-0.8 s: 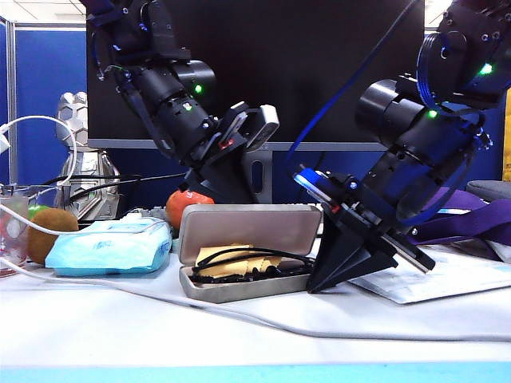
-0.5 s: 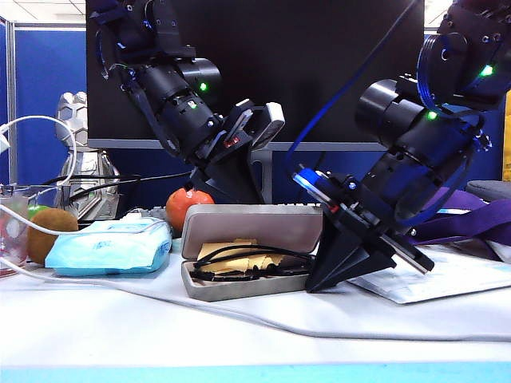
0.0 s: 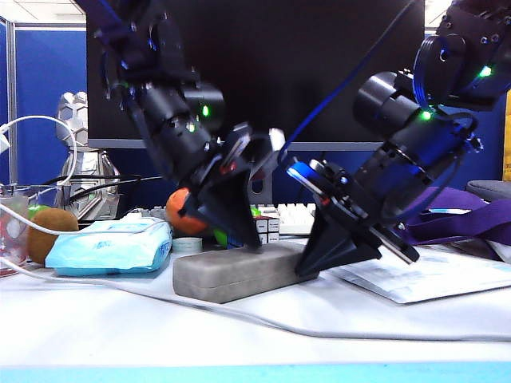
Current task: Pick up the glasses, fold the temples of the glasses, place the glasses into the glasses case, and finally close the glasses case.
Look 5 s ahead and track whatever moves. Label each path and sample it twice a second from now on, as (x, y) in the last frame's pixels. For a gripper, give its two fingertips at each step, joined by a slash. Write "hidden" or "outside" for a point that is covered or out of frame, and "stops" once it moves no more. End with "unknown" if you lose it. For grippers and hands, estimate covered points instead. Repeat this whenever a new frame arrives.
robot's left gripper: (260, 247)/(260, 247) (257, 208)/(257, 207) (233, 21)/(234, 20) outside outside (13, 32)/(13, 32) (34, 157)/(34, 157) outside outside outside outside
robot's right gripper: (297, 277)/(298, 277) (310, 215)/(311, 216) outside outside outside outside outside outside outside outside outside

